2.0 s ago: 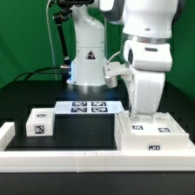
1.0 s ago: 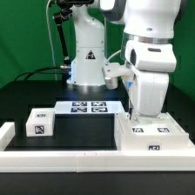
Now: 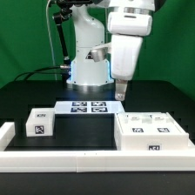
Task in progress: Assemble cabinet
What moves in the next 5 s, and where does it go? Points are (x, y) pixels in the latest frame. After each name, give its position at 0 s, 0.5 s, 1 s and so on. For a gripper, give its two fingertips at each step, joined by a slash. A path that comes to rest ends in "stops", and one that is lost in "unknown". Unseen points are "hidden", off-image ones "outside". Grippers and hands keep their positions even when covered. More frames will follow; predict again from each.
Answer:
gripper: (118, 97)/(121, 90) (122, 95)/(130, 91) (117, 95)/(136, 92) (116, 98)/(143, 94) (119, 101)/(153, 98) (124, 114)/(157, 111) (122, 122)/(155, 119) (118, 127)/(151, 124) (120, 132)/(153, 129) (125, 132)/(151, 129) (135, 131)/(140, 130)

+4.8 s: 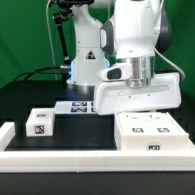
white cabinet body: (150, 132) (148, 128) (147, 123) (146, 119) (147, 116) (147, 116) (147, 117) (148, 119) (149, 121) stops
white cabinet door: (135, 123) (134, 120) (133, 116) (132, 113) (133, 112) (134, 112) (134, 115) (135, 121) (136, 126) stops
white cabinet door: (159, 123) (159, 119) (158, 116) (158, 113) (160, 112) (160, 112) (161, 115) (163, 121) (165, 126) stops
gripper: (131, 131)/(145, 130) (135, 131)/(135, 131) (135, 119)/(135, 119) (137, 100)/(137, 100) (139, 91)/(139, 91) (140, 85)/(140, 85) (143, 83)/(143, 83) (146, 77)/(146, 77) (140, 77)/(151, 77) (109, 82)/(142, 80) (69, 89)/(104, 87)

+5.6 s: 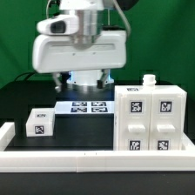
white cabinet top block: (41, 122) (41, 122) (41, 122) (41, 122) (41, 122) (41, 122) (44, 121) (65, 98) (93, 79) (115, 68) (125, 62)
gripper: (61, 92)/(95, 89) (28, 102)/(62, 98) (24, 107)/(58, 103) (23, 114)/(56, 110) (24, 121)/(56, 117) (27, 122)/(56, 118) (31, 122)/(53, 118) (50, 98)/(73, 94) (82, 77)/(105, 74) (104, 66)/(129, 64) (104, 67)/(128, 65)

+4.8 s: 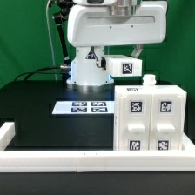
white cabinet top block: (122, 65) (129, 58) (136, 60) (147, 65) (152, 71) (151, 76) (151, 76) (151, 77) (151, 77) (149, 77) (149, 77)
gripper: (104, 67)/(129, 65) (112, 59)/(137, 57) (119, 62)/(145, 59) (128, 66)/(153, 63) (133, 72)/(159, 69) (133, 78)/(158, 75) (133, 79)/(158, 75) (133, 79)/(158, 75) (132, 78)/(160, 76) (131, 77)/(162, 78) (133, 76)/(164, 79)

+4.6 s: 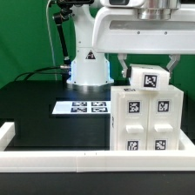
white cabinet body: (146, 121) (147, 120) (149, 120) (148, 120) (153, 121) (154, 121) (152, 121) stops
white cabinet door: (133, 126) (133, 125) (133, 124) (133, 125) (138, 126) stops
white cabinet door: (162, 126) (163, 126) (163, 126) (162, 126) (168, 127) (169, 126) (167, 126) stops
white cabinet top block: (149, 77) (149, 76) (148, 76) (149, 77) (155, 78) (157, 78) (153, 79) stops
gripper: (131, 77)/(162, 78) (134, 76)/(164, 79) (140, 74)/(167, 80) (144, 76)/(164, 82) (153, 77)/(165, 82) (159, 77)/(164, 83) (163, 69)/(167, 76) (165, 59)/(170, 64) (157, 62)/(187, 65) (152, 63)/outside (148, 65)/(193, 61)

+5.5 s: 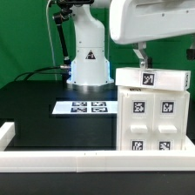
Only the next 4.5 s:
white cabinet body: (152, 121) (152, 121) (152, 121) (152, 121) (153, 121) (151, 121) (151, 121) (151, 121) (149, 120) (146, 118)
white cabinet door: (138, 126) (138, 126) (138, 126) (138, 126) (138, 126) (137, 126) (137, 126) (135, 125) (133, 123) (127, 119)
white cabinet door: (167, 126) (167, 126) (167, 126) (167, 126) (168, 126) (167, 126) (166, 127) (165, 127) (161, 126) (153, 125)
white cabinet top block: (153, 79) (153, 79) (153, 79) (154, 79) (155, 79) (155, 79) (153, 80) (150, 80) (148, 79) (147, 76)
gripper: (150, 67)/(187, 60) (148, 70)/(171, 62) (144, 79)/(164, 70) (141, 86)/(161, 77) (141, 85)/(160, 79) (137, 84)/(164, 80) (137, 83)/(167, 81) (138, 82)/(167, 82) (140, 81)/(163, 83) (142, 77)/(155, 81)

